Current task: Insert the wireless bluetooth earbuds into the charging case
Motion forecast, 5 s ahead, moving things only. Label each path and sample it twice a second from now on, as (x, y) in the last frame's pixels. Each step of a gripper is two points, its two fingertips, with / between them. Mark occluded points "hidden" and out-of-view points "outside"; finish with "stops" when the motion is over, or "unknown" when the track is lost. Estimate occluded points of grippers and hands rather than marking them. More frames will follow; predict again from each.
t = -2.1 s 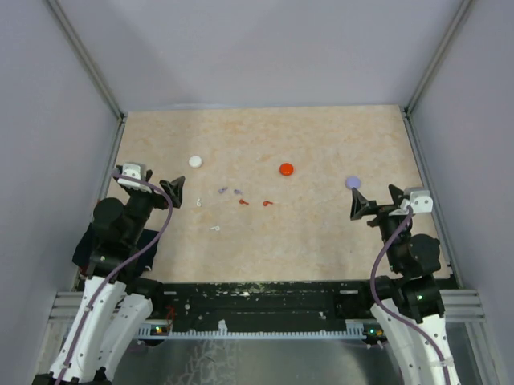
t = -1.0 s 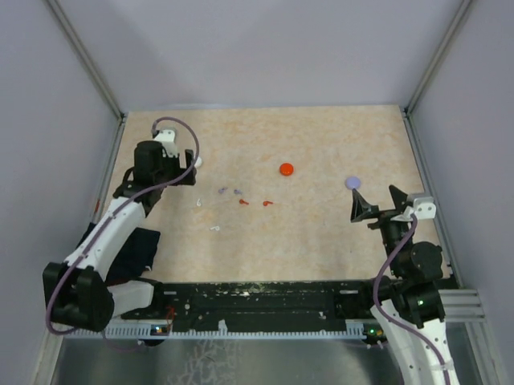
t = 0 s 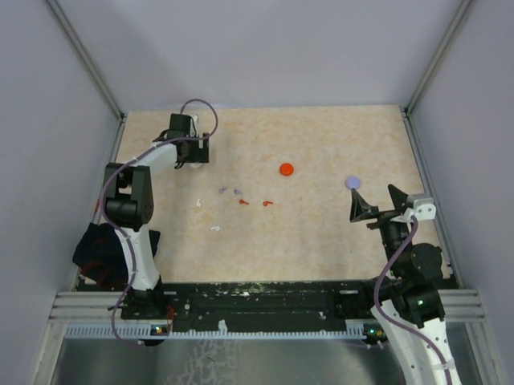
white round charging case: (195, 161) (195, 161) (194, 162) hidden hidden hidden hidden hidden hidden hidden (273, 187)
robot's left gripper: (184, 159)/(205, 159) (184, 164)/(201, 163) (187, 164)/(200, 163) (194, 158)/(206, 160) (213, 155)/(224, 163) (240, 162)/(248, 176) (262, 178)/(264, 194) (268, 186)/(268, 202) (272, 190)/(271, 207) (270, 188)/(270, 210) (248, 174)/(261, 203)
robot's right gripper: (353, 188)/(388, 184) (352, 187)/(388, 183) (351, 188)/(386, 183) (342, 190)/(375, 183) (325, 192)/(354, 182) (307, 193)/(331, 185) (287, 194)/(300, 184) (275, 198)/(281, 190) (269, 202)/(273, 196) (270, 201)/(271, 199) (274, 191)/(275, 189)

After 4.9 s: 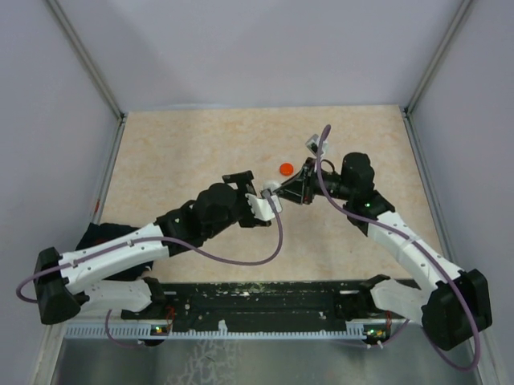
white round charging case: (271, 188) (281, 186) (283, 182) (284, 181) (280, 184) (278, 186) (275, 191) (273, 196) (271, 206) stops
robot's left gripper: (249, 174)/(261, 203) (234, 172)/(259, 190) (235, 172)/(257, 183) (261, 174)/(270, 186) (272, 179)/(274, 189) (273, 182)/(274, 185) (269, 188)/(269, 188) (269, 193)/(269, 193) (267, 203)/(267, 203) stops
robot's right gripper: (273, 192)/(275, 189) (281, 190)/(283, 188) (283, 185)/(285, 183) (283, 185)/(285, 182) (280, 188)/(281, 184) (278, 190)/(279, 186) (275, 199)/(277, 190) (271, 215)/(272, 198) (272, 216)/(274, 201) (271, 219)/(271, 208) (270, 218)/(270, 209)

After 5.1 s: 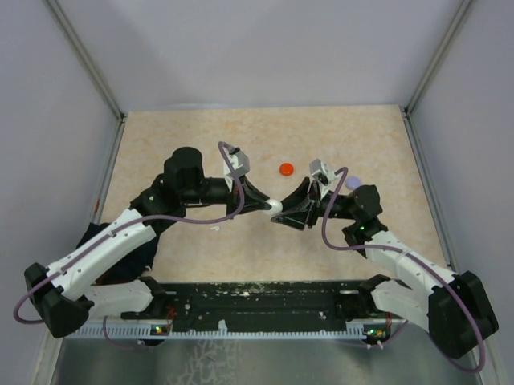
robot's left gripper: (270, 204)/(270, 204) (272, 206)/(272, 206) (271, 203)/(272, 205) (269, 195)/(271, 202) (262, 185)/(269, 195) (258, 195)/(267, 214) (264, 196)/(271, 214) (265, 192)/(272, 205) (262, 186)/(270, 199) (239, 184)/(254, 196) (215, 210)/(233, 215)

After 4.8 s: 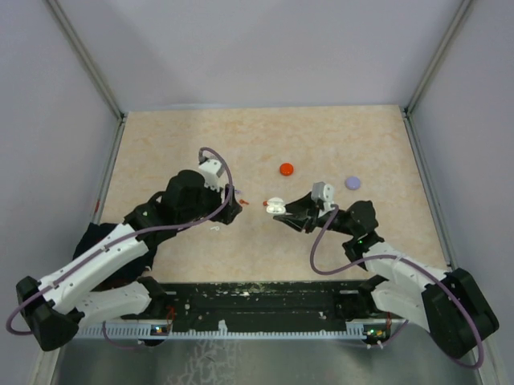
robot's left gripper: (223, 200)/(241, 207) (213, 220)/(230, 224) (212, 218)/(229, 219) (213, 226)/(230, 227) (219, 234)/(235, 234) (211, 226)/(222, 225) (213, 224)/(221, 224) (213, 226)/(219, 226) (215, 226)/(218, 226) (221, 217)/(223, 217) (235, 201)/(238, 201)

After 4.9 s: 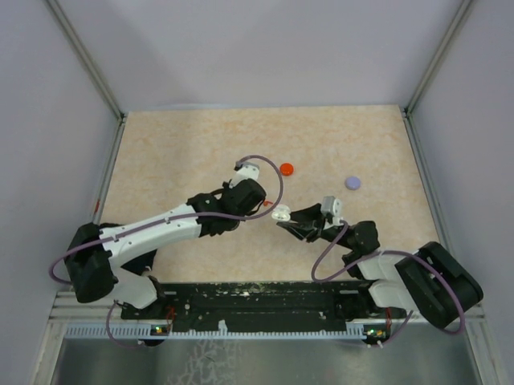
white round charging case: (281, 213) (285, 207) (289, 203) (292, 202) (292, 202) (292, 203) (292, 204) (292, 204) hidden (292, 203) (292, 204)
robot's left gripper: (233, 203)/(236, 203) (247, 194)/(250, 195) (271, 190)/(274, 191) (283, 194)/(286, 196) (289, 196)/(291, 198) (289, 199)/(291, 200) (289, 203)/(292, 205) (287, 205)/(296, 212) (284, 202)/(301, 215) (276, 193)/(292, 203) (276, 196)/(296, 206)
robot's right gripper: (277, 221)/(279, 214) (280, 213)/(283, 207) (285, 211)/(289, 206) stops

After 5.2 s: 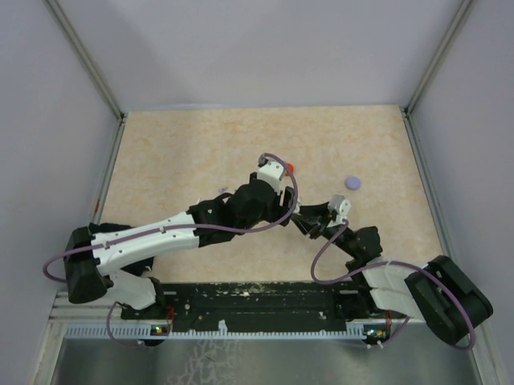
white earbud: (198, 202) (198, 202) (198, 202) (198, 202) hidden hidden hidden hidden hidden (198, 202) (207, 212)
robot's left gripper: (274, 196)/(294, 205) (268, 199)/(288, 208) (257, 202)/(278, 210) (265, 201)/(287, 211) (268, 200)/(290, 209) (256, 196)/(278, 204) (229, 196)/(251, 198) (183, 203)/(200, 199) (190, 202)/(201, 199) (195, 201)/(200, 200) (203, 208)/(206, 208)

